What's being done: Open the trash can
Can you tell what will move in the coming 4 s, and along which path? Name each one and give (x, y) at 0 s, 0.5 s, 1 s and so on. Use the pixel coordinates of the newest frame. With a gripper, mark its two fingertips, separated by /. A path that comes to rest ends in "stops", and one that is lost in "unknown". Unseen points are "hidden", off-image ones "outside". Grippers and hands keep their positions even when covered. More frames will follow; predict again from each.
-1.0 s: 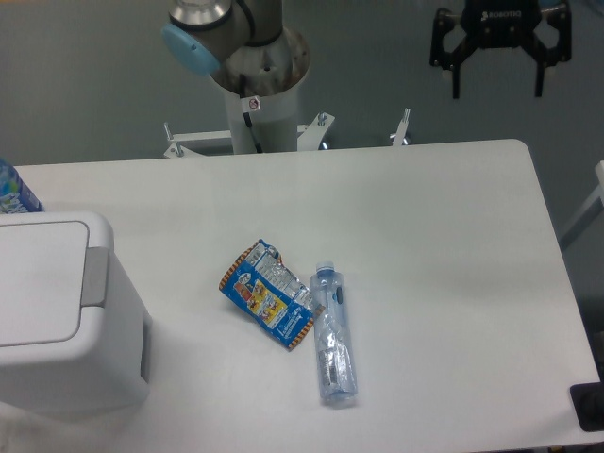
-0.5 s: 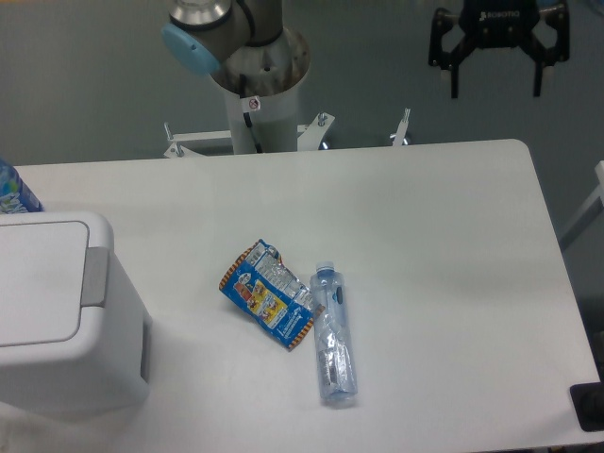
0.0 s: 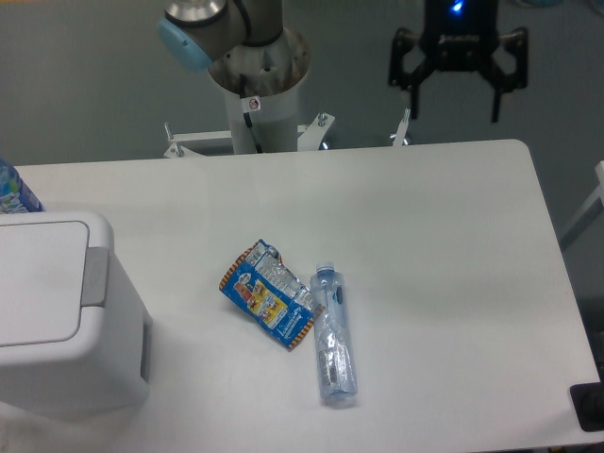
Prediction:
gripper: (495, 116)/(421, 112) (431, 159)/(355, 166) (330, 224)/(256, 234) (242, 277)/(163, 284) (198, 281)/(119, 284) (184, 284)/(106, 286) (184, 284)/(107, 286) (181, 284)/(104, 286) (222, 270)/(145, 282)

